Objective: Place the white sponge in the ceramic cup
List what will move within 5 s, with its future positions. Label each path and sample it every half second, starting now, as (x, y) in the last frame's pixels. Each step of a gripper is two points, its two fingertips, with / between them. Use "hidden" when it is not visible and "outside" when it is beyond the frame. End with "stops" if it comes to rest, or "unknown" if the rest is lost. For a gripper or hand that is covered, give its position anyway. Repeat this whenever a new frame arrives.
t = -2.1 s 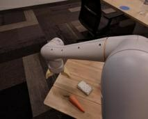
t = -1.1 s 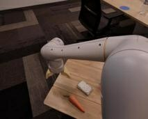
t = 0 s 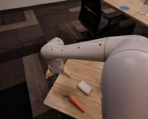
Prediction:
white sponge: (85, 88) (85, 88) (85, 88) (85, 88) (85, 88) (85, 88) (85, 88) (85, 88) (85, 88) (85, 88) (88, 87)
robot's right gripper: (50, 78)/(68, 76) (51, 80)/(69, 73) (60, 82)/(75, 73) (65, 81)/(78, 71) (67, 82)/(80, 72) (73, 85)/(86, 75) (79, 87)/(90, 76) (80, 90)/(89, 78) (79, 91)/(87, 79) (79, 89)/(85, 82) (80, 84)/(83, 81)

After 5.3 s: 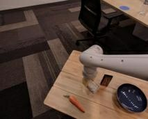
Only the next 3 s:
white sponge: (92, 86) (102, 89) (117, 95) (132, 100) (137, 99) (138, 97) (139, 95)
robot's right gripper: (88, 83)/(91, 80) (97, 85)/(101, 82) (108, 86)/(113, 84) (127, 91)/(133, 91) (138, 95)/(144, 94) (133, 88)/(140, 87) (128, 89)/(146, 86)

